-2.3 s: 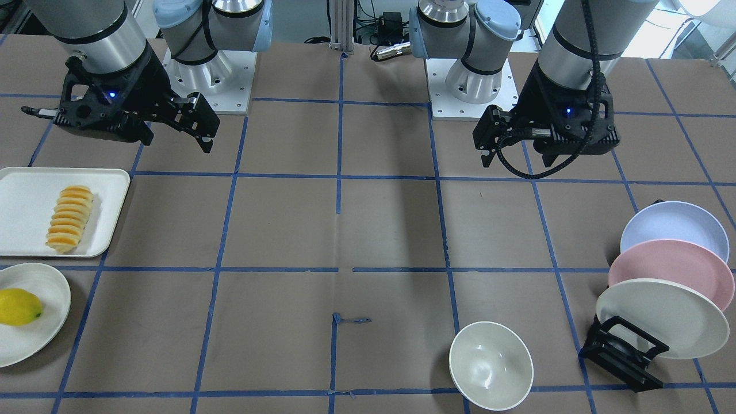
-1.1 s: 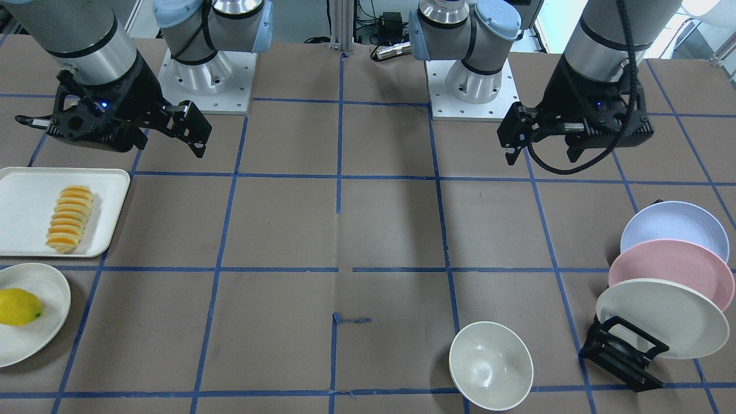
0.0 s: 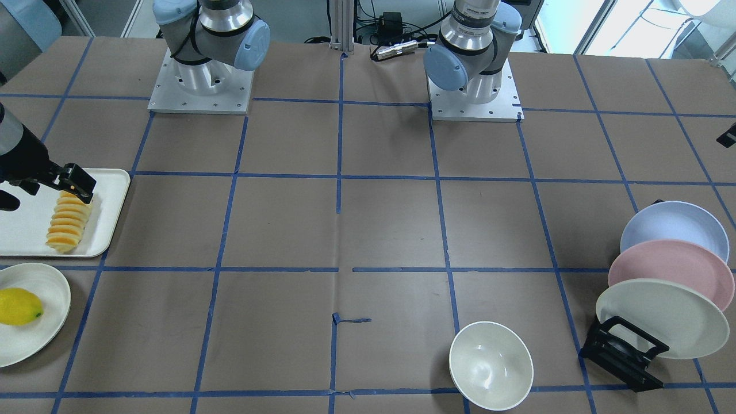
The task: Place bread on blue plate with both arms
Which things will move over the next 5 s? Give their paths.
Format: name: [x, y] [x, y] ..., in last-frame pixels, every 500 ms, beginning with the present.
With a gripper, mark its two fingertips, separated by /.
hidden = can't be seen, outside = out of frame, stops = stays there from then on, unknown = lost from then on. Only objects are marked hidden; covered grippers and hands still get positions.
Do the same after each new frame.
ridged yellow bread loaf: [70, 219] [70, 219] [70, 219] [70, 219] [70, 219] [62, 217] [56, 215] [56, 213] [77, 210] [144, 204] [168, 203]
blue plate: [674, 238] [674, 238] [674, 238] [674, 238] [674, 238] [675, 233] [658, 210] [624, 169] [575, 146] [490, 176] [411, 227]
robot's left gripper: outside/[723, 145] outside/[721, 175] [725, 177]/[702, 204] [717, 191]/[694, 217] [710, 202]/[694, 220] [701, 211]/[701, 211] [716, 194]/[716, 194] [691, 132]/[691, 132] [617, 126]/[617, 126] [535, 171]/[535, 171] [447, 230]/[447, 230]
robot's right gripper: [89, 198]/[39, 190] [82, 213]/[38, 205] [85, 220]/[43, 212] [99, 217]/[59, 210] [94, 215]/[63, 211] [79, 215]/[69, 214] [52, 212]/[44, 211] [43, 210]/[37, 209] [87, 204]/[81, 203] [157, 197]/[151, 196] [178, 195]/[172, 194]

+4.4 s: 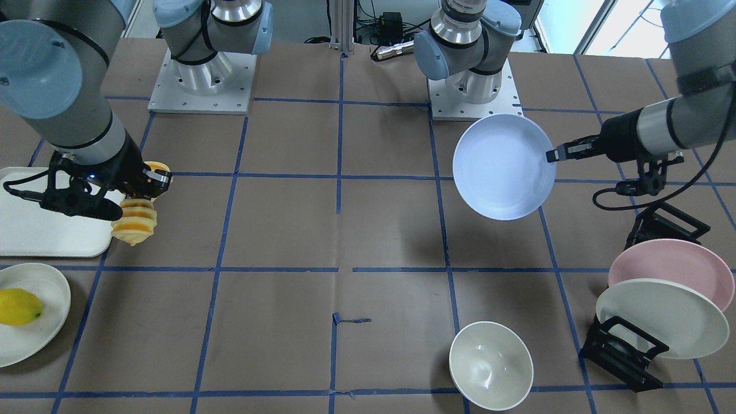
ridged yellow bread loaf: [140, 205] [164, 203] [193, 207] [232, 220] [272, 233] [305, 244] [323, 251] [341, 259] [354, 265] stops
blue plate: [504, 167] [424, 218] [369, 254] [359, 261] [349, 267] [342, 271] stops
robot's left gripper: [546, 159]/[546, 159] [459, 223]/[459, 223] [403, 254]/[403, 254] [384, 262]/[384, 262] [403, 258]/[378, 261] [458, 224]/[418, 233] [502, 148]/[451, 153] [527, 127]/[472, 130] [535, 139]/[478, 141] [538, 147]/[480, 148] [541, 146]/[483, 147]
robot's right gripper: [149, 198]/[143, 197] [174, 195]/[168, 194] [192, 197]/[186, 196] [215, 200]/[209, 199] [269, 215]/[264, 214] [314, 243]/[309, 242] [341, 253]/[336, 252] [352, 254]/[326, 251] [356, 252]/[313, 247] [285, 216]/[236, 209] [215, 159]/[161, 152]

